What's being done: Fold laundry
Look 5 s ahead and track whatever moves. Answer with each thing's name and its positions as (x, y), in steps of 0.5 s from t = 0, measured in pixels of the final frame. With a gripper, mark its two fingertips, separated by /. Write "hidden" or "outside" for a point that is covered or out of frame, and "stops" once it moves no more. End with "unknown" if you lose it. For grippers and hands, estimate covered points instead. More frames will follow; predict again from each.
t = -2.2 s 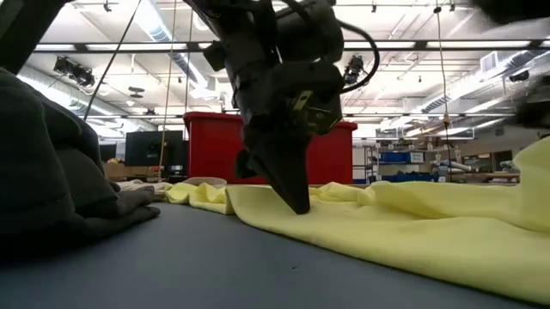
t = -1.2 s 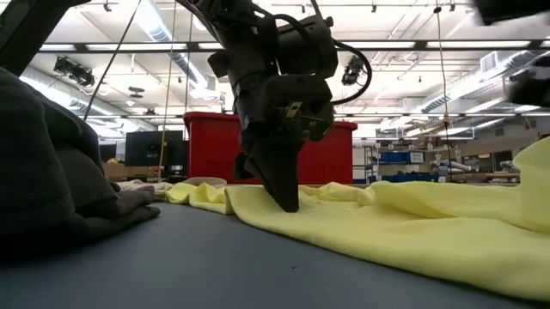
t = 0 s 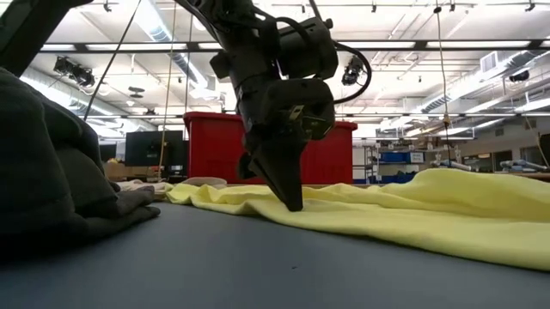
yellow garment: (414, 213) (413, 213) (412, 213) (410, 214) (408, 215) (408, 215) (408, 215) (406, 210) (405, 206) (402, 203) (399, 202)
robot's left gripper: (296, 208)/(296, 208) (295, 207)/(296, 207) (295, 207)/(296, 207) (297, 207)/(297, 207) (288, 111)/(289, 110) (276, 129)/(285, 120) (276, 140)/(281, 131) (270, 141)/(274, 133) (291, 113)/(291, 104) (294, 114)/(289, 106) (301, 126)/(297, 120)
robot's right gripper: outside outside outside outside outside (415, 119)/(426, 128) (382, 185)/(400, 192) (363, 199)/(366, 200) (326, 144)/(326, 144) (306, 130)/(306, 130) (302, 127)/(302, 127)

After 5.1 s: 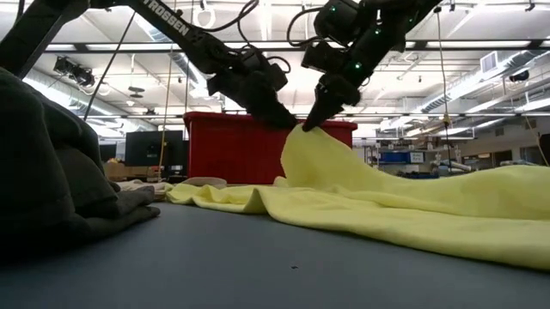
yellow garment: (399, 202) (404, 206) (407, 209) (405, 208) (391, 201) (384, 195) (381, 188) (386, 189) (392, 204) stops
robot's left gripper: (299, 128)/(295, 121) (281, 135)/(281, 124) (289, 146)/(280, 140) (284, 185)/(280, 184) (279, 137)/(279, 137) (259, 99)/(259, 99) (246, 97)/(246, 97) (220, 107)/(220, 107) (218, 125)/(218, 125) (225, 125)/(225, 125) (228, 124)/(228, 124)
robot's right gripper: (304, 129)/(304, 129) (331, 152)/(329, 158) (338, 150)/(347, 156) (364, 133)/(374, 139) (418, 154)/(428, 161) (439, 144)/(462, 170) (455, 173)/(456, 176) (442, 116)/(442, 117) (494, 51)/(520, 90) outside outside

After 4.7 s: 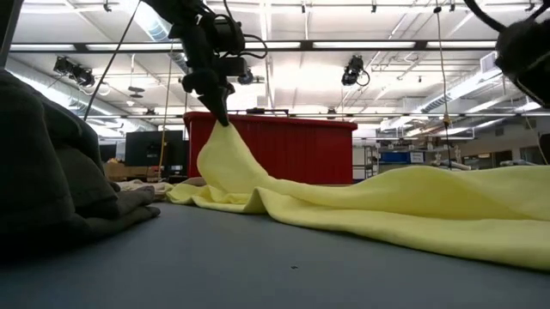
yellow garment: (392, 204) (392, 204) (407, 193) (391, 211) (394, 211) (395, 214) (399, 216) (404, 215) (399, 209) stops
robot's left gripper: (226, 125)/(226, 125) (233, 122)/(233, 122) (225, 125)/(225, 125) (222, 125)/(222, 125) (225, 124)/(225, 124) (240, 130)/(240, 130) (241, 135)/(245, 132) (252, 134)/(256, 131) (253, 141)/(253, 138) (253, 161)/(255, 157) (246, 163)/(248, 159)
robot's right gripper: outside outside outside outside outside outside (346, 181)/(352, 187) (392, 218)/(393, 219) (341, 144)/(345, 151) (286, 180)/(296, 188) (312, 152)/(312, 152)

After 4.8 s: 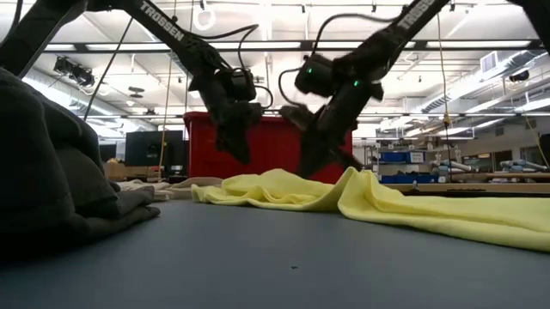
robot's left gripper: (247, 163)/(249, 160) (249, 162)/(251, 157) (247, 162)/(250, 158) (244, 163)/(247, 159) (251, 161)/(255, 157) (255, 167)/(260, 159) (258, 177)/(265, 166) (269, 170)/(270, 168) (253, 159)/(254, 158) (264, 175)/(270, 167) (265, 182)/(266, 180)
robot's right gripper: (296, 178)/(297, 179) (308, 168)/(311, 170) (291, 191)/(298, 196) (306, 157)/(307, 158) (305, 188)/(309, 192) (303, 161)/(314, 170) (303, 156)/(315, 166) (308, 145)/(319, 155) (317, 149)/(329, 158) (323, 157)/(336, 168) (324, 157)/(337, 168)

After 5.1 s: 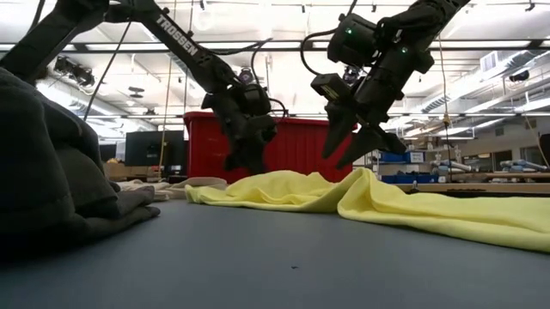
yellow garment: (396, 209) (395, 209) (394, 209) (393, 208) (381, 202) (369, 196) (367, 194) (381, 202) (388, 204) (395, 209) (402, 211)
robot's left gripper: (265, 179)/(266, 178) (253, 132)/(253, 132) (215, 171)/(215, 171) (217, 153)/(217, 153) (204, 159)/(204, 159) (182, 128)/(182, 128) (170, 125)/(170, 125) (233, 154)/(233, 154) (268, 160)/(268, 160) (264, 151)/(266, 151) (279, 147)/(281, 144)
robot's right gripper: (324, 158)/(337, 168) (308, 148)/(319, 159) (306, 154)/(314, 163) (297, 180)/(305, 186) (290, 174)/(290, 174) (291, 129)/(291, 129) (276, 141)/(276, 141) (301, 166)/(301, 166) (351, 174)/(351, 174) (340, 178)/(353, 187) (385, 157)/(399, 167)

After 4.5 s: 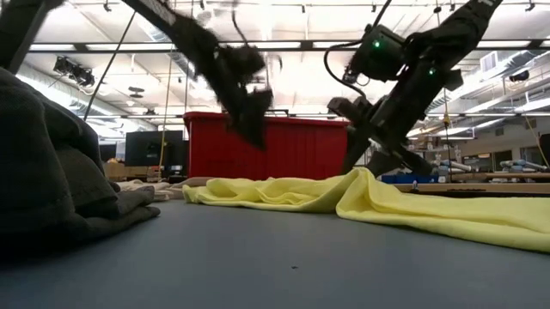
yellow garment: (395, 209) (402, 211) (410, 214) (415, 216) (418, 218) (424, 221) (429, 224) (434, 227) hidden hidden (437, 208)
robot's left gripper: (264, 151)/(266, 151) (279, 147)/(281, 144) (270, 203)/(270, 203) (257, 193)/(257, 193) (295, 108)/(295, 108) outside outside (479, 38)/outside outside outside outside
robot's right gripper: (340, 178)/(353, 187) (385, 157)/(399, 167) (460, 185)/(471, 200) (453, 189)/(466, 206) (546, 176)/(547, 197) outside outside outside outside outside outside

